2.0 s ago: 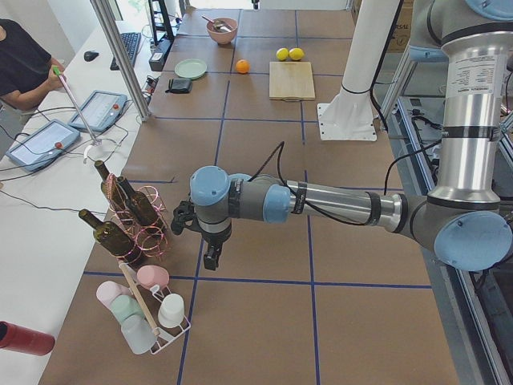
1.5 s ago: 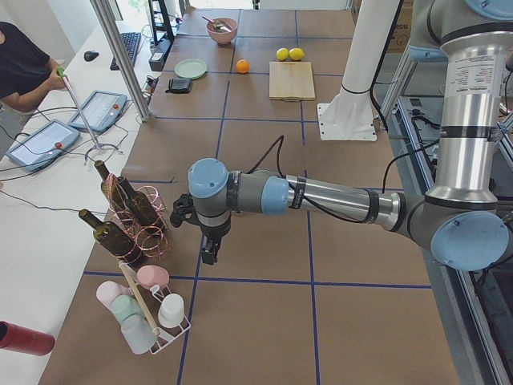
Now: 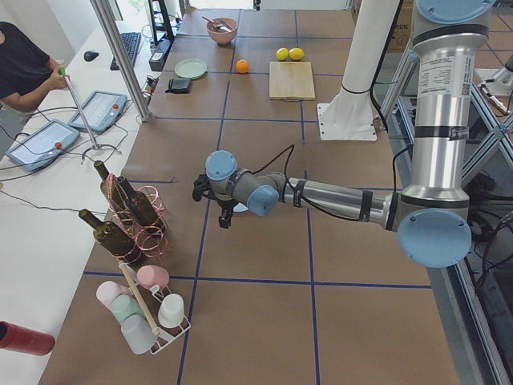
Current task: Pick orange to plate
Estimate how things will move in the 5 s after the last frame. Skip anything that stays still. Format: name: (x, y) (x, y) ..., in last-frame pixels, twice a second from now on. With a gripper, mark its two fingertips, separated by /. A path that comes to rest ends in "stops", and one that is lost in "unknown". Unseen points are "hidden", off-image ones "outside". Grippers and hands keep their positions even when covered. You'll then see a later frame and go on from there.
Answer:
light blue plate: (238, 198) (238, 198) (238, 198) (239, 187) (241, 159) (243, 131) (248, 114) stops
robot's left gripper: (233, 220)/(239, 199) (232, 222)/(235, 203) (231, 221)/(234, 204) (234, 218)/(236, 205) (235, 202)/(235, 201) (236, 149)/(236, 149) (254, 125)/(254, 125) (253, 128)/(253, 128) (252, 128)/(251, 124) (253, 126)/(251, 115) (254, 125)/(251, 113)
robot's right gripper: (258, 10)/(255, 5) (258, 10)/(255, 5) (258, 11)/(255, 6) (258, 11)/(255, 6) (258, 11)/(255, 6) (258, 11)/(255, 5) (257, 11)/(254, 6) (257, 12)/(254, 7) (257, 18)/(252, 13) (251, 35)/(248, 29) (247, 56)/(246, 47)

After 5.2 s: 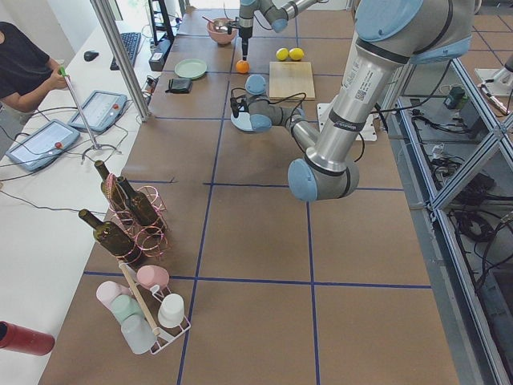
robot's left gripper: (254, 127)/(251, 110) (255, 127)/(251, 111) (254, 127)/(251, 110) (254, 126)/(251, 109) (246, 113)/(243, 94) (238, 123)/(237, 103) (238, 127)/(238, 107) (238, 129)/(238, 108) (238, 129)/(237, 109) (236, 136)/(237, 116) (225, 173)/(233, 154)
robot's right gripper: (244, 60)/(243, 51) (240, 66)/(241, 58) (243, 69)/(243, 61) (241, 71)/(242, 65) (238, 76)/(240, 70) (246, 102)/(248, 96) (250, 113)/(252, 107) (248, 116)/(250, 109) (246, 117)/(249, 108) (245, 100)/(248, 93) (243, 50)/(246, 45)

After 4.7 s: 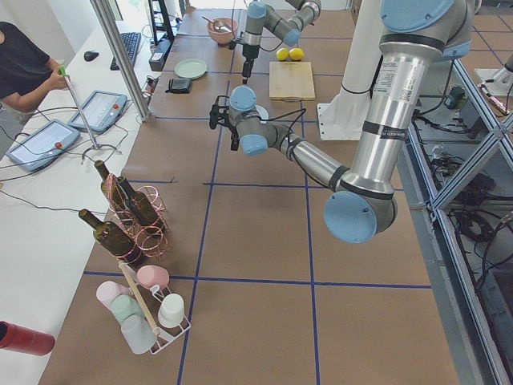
robot's left gripper: (234, 146)/(237, 126) (221, 187)/(231, 167) (207, 223)/(221, 203) (207, 250)/(221, 225) (223, 257)/(232, 230) (226, 257)/(235, 230) (217, 248)/(228, 222) (214, 249)/(227, 224) (221, 258)/(232, 232) (226, 258)/(234, 231) (227, 262)/(235, 235)
robot's right gripper: (244, 85)/(248, 78) (243, 39)/(244, 33) (244, 12)/(242, 5) (250, 4)/outside (254, 2)/outside stops

